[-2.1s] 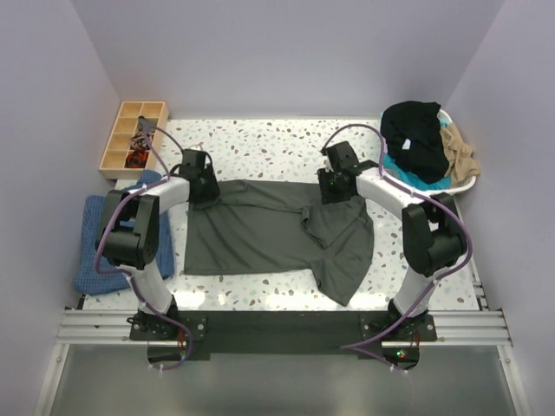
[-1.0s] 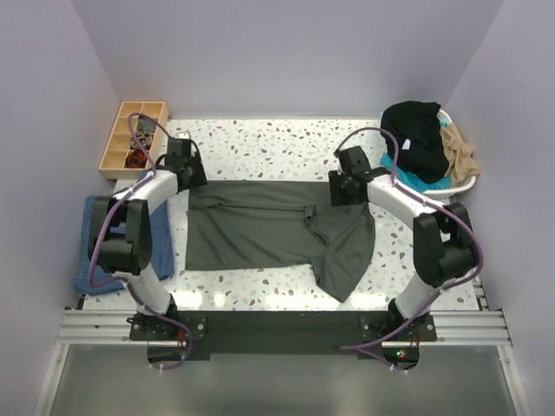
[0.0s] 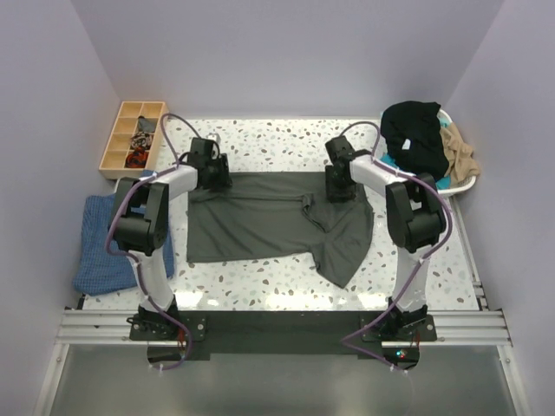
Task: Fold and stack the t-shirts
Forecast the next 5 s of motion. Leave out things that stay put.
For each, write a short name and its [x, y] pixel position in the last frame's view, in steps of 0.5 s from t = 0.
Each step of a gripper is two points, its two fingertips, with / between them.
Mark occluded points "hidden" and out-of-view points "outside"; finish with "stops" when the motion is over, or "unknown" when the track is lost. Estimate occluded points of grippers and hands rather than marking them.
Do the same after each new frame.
dark grey t-shirt: [284, 220] [283, 210] [282, 206] [281, 205] [281, 205] [281, 204] [280, 203] [278, 200] [278, 195] stops
robot's left gripper: [219, 184]/[230, 183] [217, 176]/[229, 175] [203, 205]/[219, 200] [190, 250]/[208, 239] [186, 256]/[202, 245] [192, 249]/[194, 248] [190, 248]/[190, 248] [189, 238]/[189, 238] [185, 227]/[185, 227] [182, 218]/[182, 218] [187, 206]/[188, 206]
robot's right gripper: [332, 200]/[344, 200] [331, 188]/[343, 188] [345, 217]/[361, 219] [348, 259]/[364, 265] [342, 261]/[357, 268] [346, 265]/[346, 265] [350, 248]/[350, 248] [354, 232]/[354, 232] [360, 213]/[360, 213] [361, 199]/[361, 199] [361, 185]/[361, 185]

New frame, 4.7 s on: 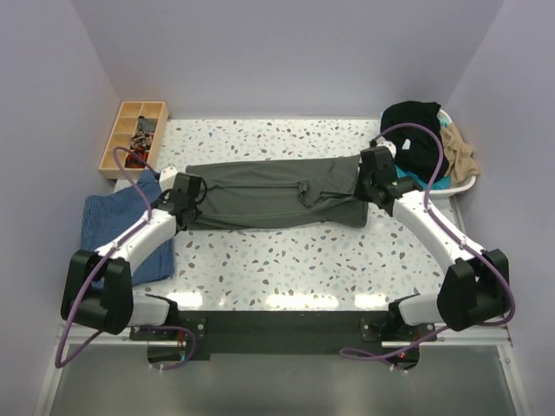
dark grey t-shirt: [277, 193] [277, 192] [277, 191] [277, 191] [277, 191] [278, 190] [279, 188] [284, 195] [288, 213] stops
robot's left gripper: [184, 215]/[184, 214] [188, 202]/[188, 202] [191, 198]/[193, 197] [173, 195]/[190, 188] [198, 185]/[215, 179] [218, 172]/[234, 168] [225, 191]/[240, 187] [252, 226]/[267, 224] [260, 249]/[278, 251] [254, 164]/[274, 165] [272, 144]/[289, 147]
robot's right gripper: [361, 192]/[361, 192] [360, 181]/[360, 181] [358, 172]/[358, 172] [347, 170]/[353, 171] [344, 183]/[350, 184] [337, 192]/[342, 193] [330, 170]/[337, 172] [306, 151]/[317, 154] [295, 149]/[306, 152] [329, 127]/[343, 129] [327, 162]/[340, 164]

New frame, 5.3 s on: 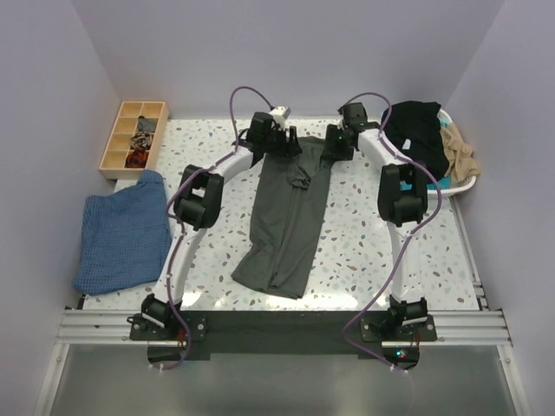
dark grey t-shirt: [287, 213] [282, 205] [277, 199] stops
robot's left gripper: [286, 148]/[301, 151] [272, 140]/[287, 142] [252, 143]/[269, 143] [253, 151]/[273, 154] [265, 131]/[284, 133] [266, 131]/[285, 132] [272, 129]/[286, 130] [269, 132]/[286, 133] [272, 129]/[289, 129] [276, 126]/[291, 126] [274, 134]/[288, 135]
robot's right gripper: [322, 157]/[334, 160] [321, 160]/[334, 162] [320, 175]/[333, 178] [320, 202]/[332, 204] [315, 186]/[326, 188] [315, 193]/[326, 195] stops

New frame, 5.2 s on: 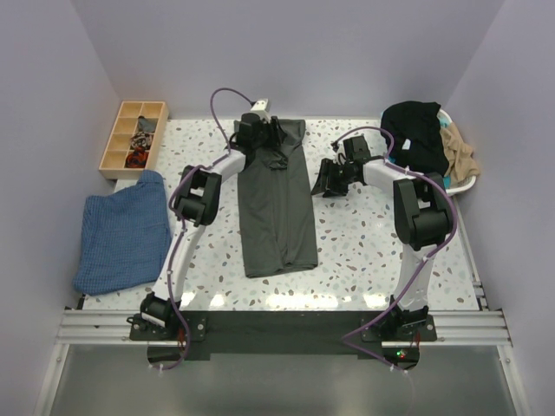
dark grey t-shirt: [276, 198] [276, 198] [276, 198] [276, 198] [276, 198] [276, 198] [276, 198] [277, 199] [281, 207] [284, 211] [284, 211]
robot's left gripper: [276, 134]/[286, 135] [280, 135]/[280, 135] [279, 132]/[279, 132] [274, 127]/[274, 127] [267, 142]/[267, 142] [255, 137]/[271, 135] [285, 148]/[293, 149] [284, 168]/[291, 168] [298, 182]/[306, 182] [281, 141]/[293, 143] [263, 169]/[274, 169]
robot's right gripper: [312, 193]/[322, 196] [311, 193]/[321, 195] [311, 193]/[321, 195] [311, 193]/[321, 195] [310, 193]/[320, 195] [310, 192]/[321, 195] [311, 193]/[321, 196] [311, 194]/[321, 196] [311, 193]/[321, 196] [303, 171]/[314, 172] [281, 173]/[291, 174]

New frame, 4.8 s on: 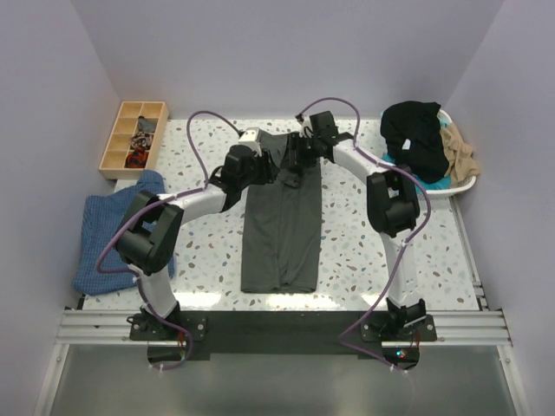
dark grey t-shirt: [284, 211] [284, 211] [284, 211] [284, 211] [284, 211] [284, 212] [284, 213] [284, 206] [284, 196] [284, 189] [284, 185]
robot's left gripper: [266, 168]/[278, 169] [259, 168]/[270, 168] [244, 179]/[257, 179] [238, 237]/[251, 236] [235, 269]/[248, 268] [243, 281]/[255, 280] [249, 285]/[249, 285] [252, 265]/[252, 265] [251, 232]/[251, 232] [260, 207]/[260, 207] [260, 191]/[260, 191]
robot's right gripper: [282, 166]/[293, 167] [282, 175]/[292, 175] [295, 171]/[307, 169] [320, 236]/[333, 236] [324, 278]/[337, 280] [307, 281]/[319, 283] [305, 289]/[305, 289] [308, 267]/[308, 267] [301, 241]/[302, 241] [305, 219]/[306, 219] [307, 202]/[308, 202]

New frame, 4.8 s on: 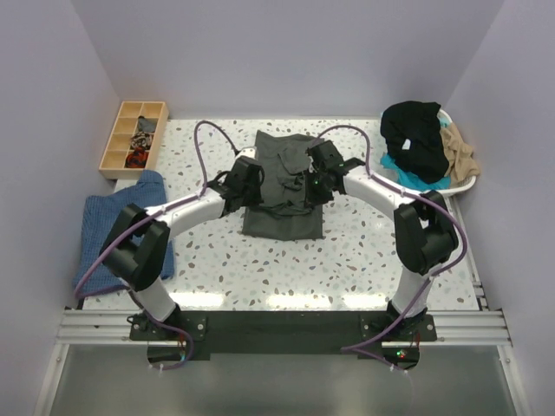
robot's left gripper: [257, 197]/[257, 197] [247, 179]/[263, 178] [246, 169]/[261, 169] [256, 201]/[269, 201] [263, 193]/[275, 194] [264, 172]/[277, 174] [263, 161]/[277, 163] [258, 198]/[271, 199] [264, 190]/[277, 192] [266, 169]/[279, 171] [252, 160]/[266, 161]
robot's right gripper: [306, 205]/[306, 205] [306, 188]/[316, 188] [311, 180]/[326, 179] [301, 201]/[315, 200] [295, 193]/[309, 193] [297, 177]/[311, 176] [300, 170]/[314, 169] [303, 179]/[317, 179] [304, 182]/[318, 181] [305, 189]/[320, 188] [296, 185]/[310, 185]

